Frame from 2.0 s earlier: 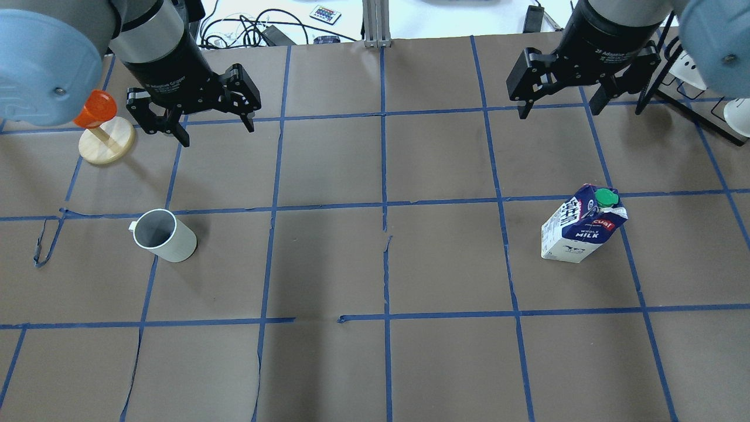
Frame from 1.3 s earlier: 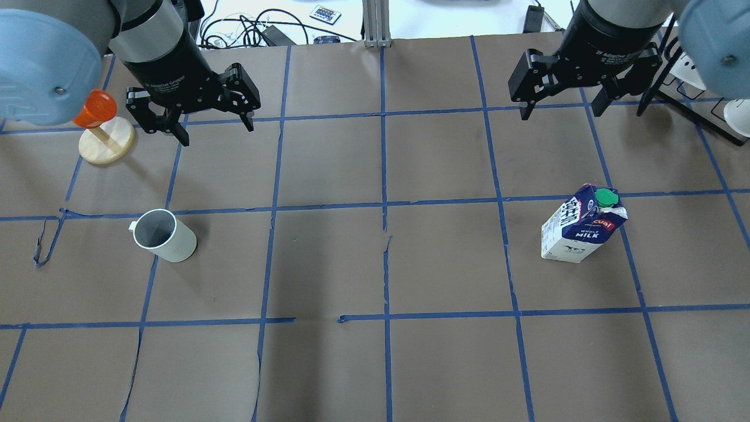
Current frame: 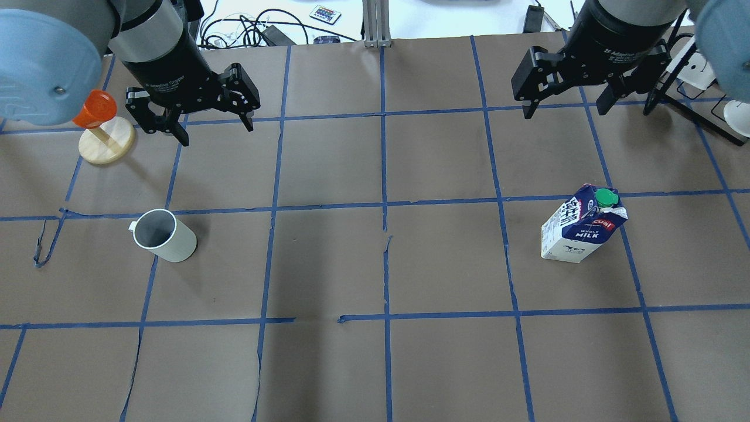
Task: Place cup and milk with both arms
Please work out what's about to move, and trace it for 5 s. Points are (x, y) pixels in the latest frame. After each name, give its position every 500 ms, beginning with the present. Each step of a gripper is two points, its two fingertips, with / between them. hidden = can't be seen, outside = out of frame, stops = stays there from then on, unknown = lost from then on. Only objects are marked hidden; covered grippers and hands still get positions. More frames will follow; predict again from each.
white mug: (165, 236) (165, 236) (165, 236) (165, 236) (165, 236) (165, 236) (169, 232) (184, 218) (199, 204) (232, 193) (310, 161)
robot's left gripper: (190, 142)/(248, 128) (190, 141)/(248, 127) (177, 139)/(235, 124) (145, 165)/(199, 153) (134, 219)/(182, 214) (147, 235)/(191, 232) (167, 236)/(181, 235) (174, 226)/(177, 226) (215, 194)/(217, 193) (283, 166)/(285, 165) (343, 121)/(345, 120)
robot's right gripper: (529, 112)/(597, 109) (530, 113)/(597, 109) (533, 117)/(600, 113) (534, 118)/(601, 114) (532, 116)/(599, 112) (526, 121)/(591, 118) (565, 135)/(627, 139) (579, 164)/(638, 171) (584, 201)/(640, 212) (582, 203)/(634, 214) (583, 202)/(626, 212)

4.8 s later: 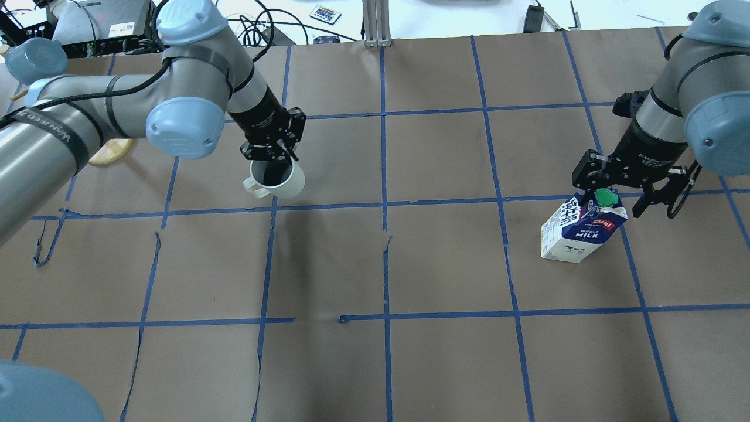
white mug: (277, 177) (348, 143) (370, 144) (376, 145) stops
blue and white milk carton: (581, 225) (581, 225) (581, 225) (583, 206) (576, 184) (529, 154) (473, 128) (442, 119) (426, 118) (421, 120) (418, 121)
robot's left gripper: (316, 140)/(318, 139) (366, 117)/(368, 115) (384, 127)/(386, 126) (388, 133)/(393, 127) (376, 121)/(398, 94) (332, 102)/(365, 71) (265, 115)/(312, 89) (219, 150)/(274, 130) (199, 152)/(256, 141) (190, 142)/(246, 135) (188, 141)/(245, 134)
robot's right gripper: (582, 201)/(630, 212) (582, 200)/(624, 211) (583, 201)/(615, 209) (592, 190)/(613, 196) (583, 161)/(604, 167) (526, 125)/(546, 127) (465, 100)/(484, 102) (434, 92)/(452, 95) (421, 94)/(439, 97) (412, 98)/(435, 102) (406, 81)/(451, 89)

